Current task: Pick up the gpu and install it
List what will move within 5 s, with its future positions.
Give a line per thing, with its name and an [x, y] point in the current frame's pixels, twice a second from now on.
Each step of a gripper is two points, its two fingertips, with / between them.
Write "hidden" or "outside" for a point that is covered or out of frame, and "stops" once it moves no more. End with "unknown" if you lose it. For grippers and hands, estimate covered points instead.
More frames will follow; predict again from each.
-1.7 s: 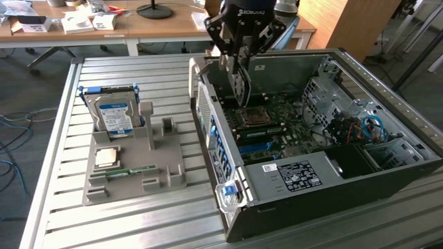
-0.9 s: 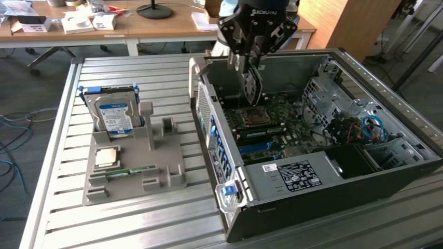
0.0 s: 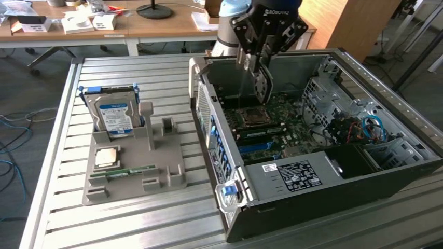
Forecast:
graphics card: [259, 73] [264, 73] [269, 72] [275, 71] [282, 71] [284, 71] [286, 71] [291, 70] [296, 69] [301, 68] [309, 67]
black Robotiq gripper: [254, 71]/[262, 71] [260, 71]/[267, 70] [265, 70]/[273, 70] [271, 70]/[278, 69] [278, 69]/[285, 69] [281, 69]/[288, 68] [282, 69]/[289, 68] [288, 69]/[295, 68] [293, 68]/[300, 67] [299, 68]/[305, 67] [307, 67]/[313, 66]

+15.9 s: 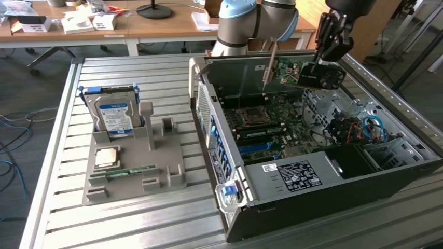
graphics card: [305, 73] [304, 74] [304, 75] [304, 75] [304, 76] [303, 77] [300, 80] [298, 84] [295, 87] stops
black Robotiq gripper: [318, 69]/[317, 66] [318, 70]/[316, 66] [318, 70]/[316, 67] [318, 71]/[316, 67] [319, 71]/[316, 67] [318, 71]/[316, 68] [315, 75]/[313, 71] [312, 79]/[310, 75] [309, 82]/[307, 79] stops

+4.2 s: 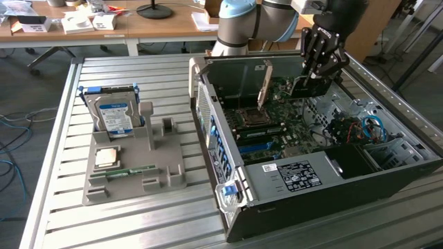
graphics card: [295, 87] [294, 88] [294, 89] [293, 91] [292, 91] [291, 91] [288, 92] [286, 93] [285, 95] stops
black Robotiq gripper: [309, 82]/[307, 79] [309, 83]/[306, 79] [308, 84]/[305, 81] [307, 86]/[305, 83] [306, 86]/[304, 83] [305, 87]/[303, 83] [302, 87]/[300, 84] [300, 89]/[298, 85] [299, 91]/[297, 87] stops

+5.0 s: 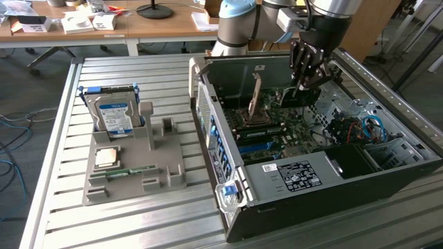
graphics card: [284, 97] [284, 97] [283, 100] [283, 101] [283, 102] [284, 104] [285, 105] [284, 106] stops
black Robotiq gripper: [298, 93]/[296, 89] [298, 93]/[296, 90] [296, 96]/[294, 92] [296, 98]/[294, 94] [296, 99]/[294, 95] [297, 100]/[295, 97] [298, 102]/[296, 99] [297, 103]/[295, 100] stops

